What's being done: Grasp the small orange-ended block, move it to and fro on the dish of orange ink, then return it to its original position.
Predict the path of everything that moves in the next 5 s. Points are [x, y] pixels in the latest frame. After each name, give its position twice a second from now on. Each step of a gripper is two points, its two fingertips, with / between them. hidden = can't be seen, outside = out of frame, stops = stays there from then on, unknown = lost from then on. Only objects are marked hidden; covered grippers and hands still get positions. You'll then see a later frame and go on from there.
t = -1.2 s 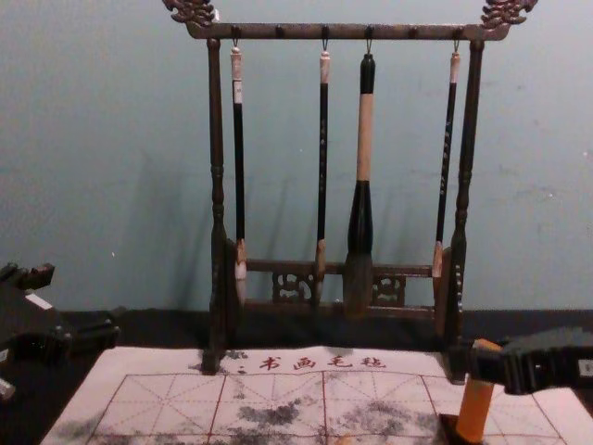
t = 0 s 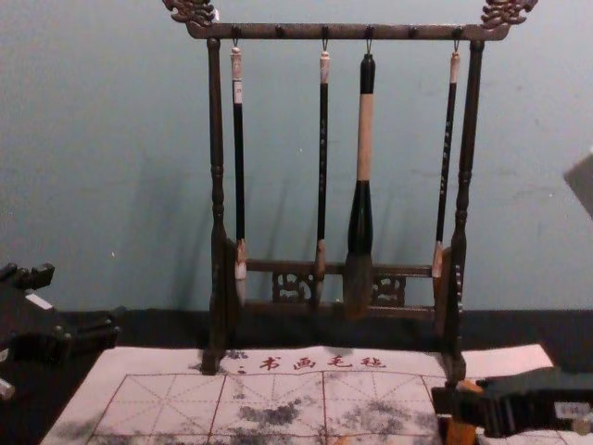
robot's right gripper: [442, 394]/[450, 391] [438, 394]/[446, 390] [434, 398]/[443, 394] [438, 403]/[446, 398] [432, 405]/[448, 395] [414, 414]/[461, 386] [416, 351]/[478, 322] [486, 311]/[557, 284] [498, 369]/[568, 338] stops

